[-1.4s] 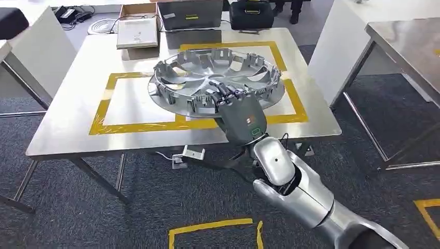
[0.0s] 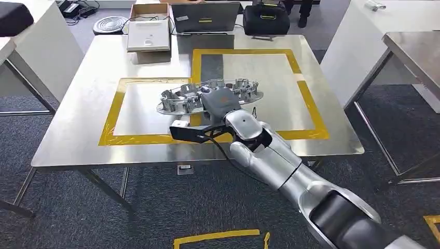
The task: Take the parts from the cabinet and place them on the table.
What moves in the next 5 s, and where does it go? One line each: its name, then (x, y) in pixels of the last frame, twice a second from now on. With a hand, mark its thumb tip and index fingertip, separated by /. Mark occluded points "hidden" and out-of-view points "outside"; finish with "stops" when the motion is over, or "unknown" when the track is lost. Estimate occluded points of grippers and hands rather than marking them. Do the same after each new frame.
silver wheel cover: (210, 98) (234, 88) (257, 89) (254, 97) (254, 97) (254, 96) (244, 90) (242, 79) (234, 67) (234, 56) (234, 48)
right robot hand: (208, 102)/(202, 87) (236, 95)/(231, 82) (256, 90)/(252, 77) (248, 83)/(246, 67) (236, 63)/(235, 39) (230, 39)/(242, 7) (228, 32)/(244, 0) (223, 29)/(242, 0) (220, 31)/(239, 0) (217, 31)/(234, 0) (227, 36)/(242, 8)

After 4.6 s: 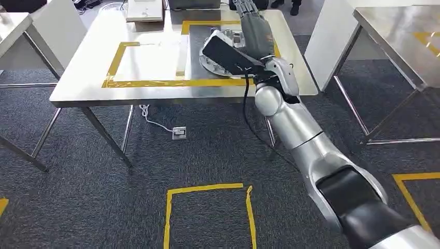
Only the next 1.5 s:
silver wheel cover: (234, 54) (234, 46) (233, 37) (232, 29)
right robot hand: (216, 30)/(232, 0) (230, 38)/(245, 11) (244, 45)/(257, 21) (258, 52)/(270, 32)

